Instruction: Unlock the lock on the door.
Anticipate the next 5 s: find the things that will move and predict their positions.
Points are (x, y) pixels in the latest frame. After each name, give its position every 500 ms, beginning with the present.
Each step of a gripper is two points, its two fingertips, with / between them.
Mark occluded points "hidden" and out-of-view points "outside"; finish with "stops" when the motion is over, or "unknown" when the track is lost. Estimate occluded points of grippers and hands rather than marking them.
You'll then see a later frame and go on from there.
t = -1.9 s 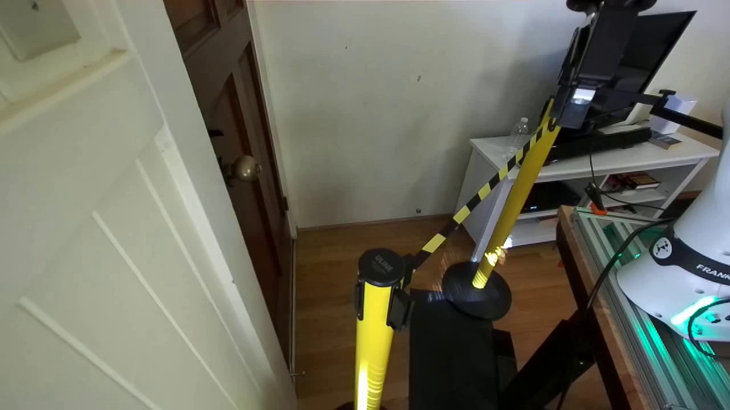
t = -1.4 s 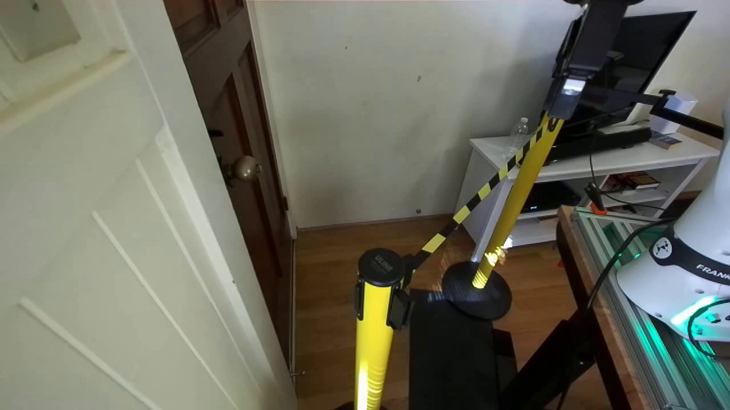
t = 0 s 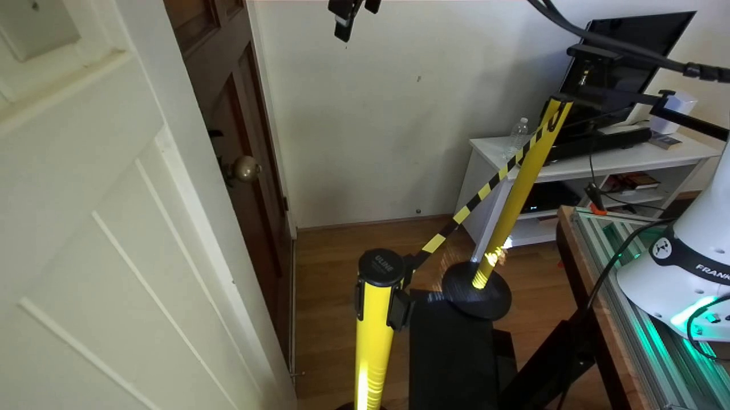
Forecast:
gripper: (370, 9)/(342, 35) (316, 70)/(303, 95) (261, 101)/(259, 107) (260, 108)/(260, 108) (259, 139)/(259, 139) (244, 140)/(244, 141) (240, 140)/(240, 140) (229, 129)/(229, 130) (223, 137)/(223, 137) (219, 131)/(219, 132) (218, 131)/(218, 132)

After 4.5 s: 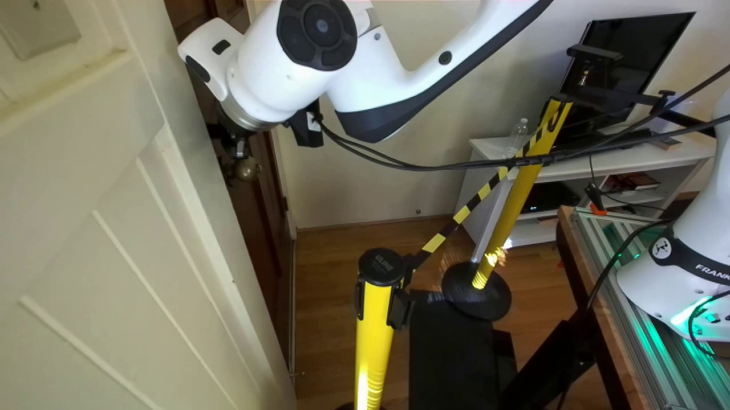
gripper: (219, 131)/(219, 132) (218, 131)/(218, 132) (217, 130)/(217, 131) (216, 129)/(216, 130) (216, 128)/(216, 129) (232, 66)/(232, 66) (242, 82)/(241, 83) (257, 128)/(257, 129) (253, 105)/(253, 106) (248, 98)/(248, 98) (233, 103)/(233, 103)

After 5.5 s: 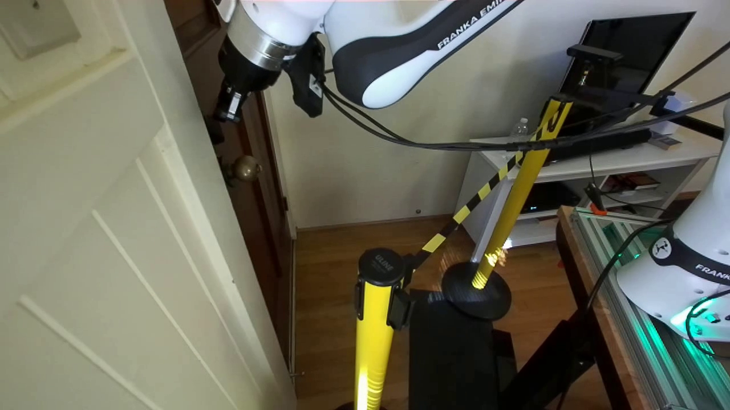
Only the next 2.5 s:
gripper: (218, 117)/(218, 117) (216, 119)/(216, 119) (219, 118)/(218, 119) (220, 119)/(220, 119) (237, 127)/(237, 128) (301, 182)/(302, 185)

